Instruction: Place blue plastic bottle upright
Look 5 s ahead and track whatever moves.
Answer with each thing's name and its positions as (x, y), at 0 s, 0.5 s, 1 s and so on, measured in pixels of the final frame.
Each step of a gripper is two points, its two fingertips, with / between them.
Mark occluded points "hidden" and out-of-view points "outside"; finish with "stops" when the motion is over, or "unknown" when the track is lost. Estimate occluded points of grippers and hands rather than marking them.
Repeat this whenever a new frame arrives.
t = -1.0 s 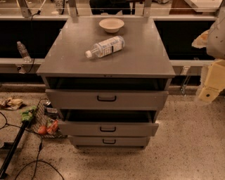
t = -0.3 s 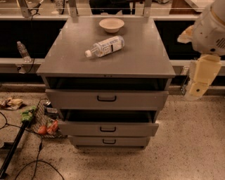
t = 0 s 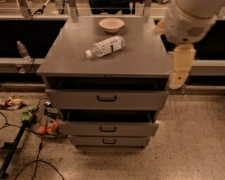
clear plastic bottle with blue and white label: (106, 47) (106, 47) (106, 47) (106, 47) (106, 47) (106, 47) (106, 47) (106, 47) (105, 47) (108, 43) (118, 27)
robot gripper with yellow fingers: (175, 87)/(153, 32) (136, 69)/(111, 28) (121, 60)/(93, 22) (125, 56)/(99, 23) (121, 54)/(98, 24) (116, 53)/(97, 26) (112, 55)/(96, 33) (107, 57)/(96, 41) (104, 58)/(97, 46) (106, 53)/(100, 41) (114, 36)/(108, 23)

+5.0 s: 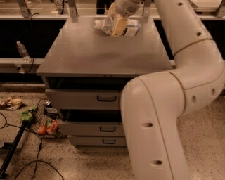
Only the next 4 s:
clear plastic bottle with blue and white label: (118, 27) (125, 24) (127, 26) (125, 31) (120, 39) (121, 38) (122, 40) (123, 40) (124, 41)
robot gripper with yellow fingers: (114, 36)/(108, 23) (118, 31)/(113, 19) (117, 31)/(115, 18) (113, 34)/(115, 21) (109, 39)/(113, 28) (111, 39)/(116, 29) (114, 41)/(118, 31) (115, 41)/(120, 32) (116, 40)/(122, 32)

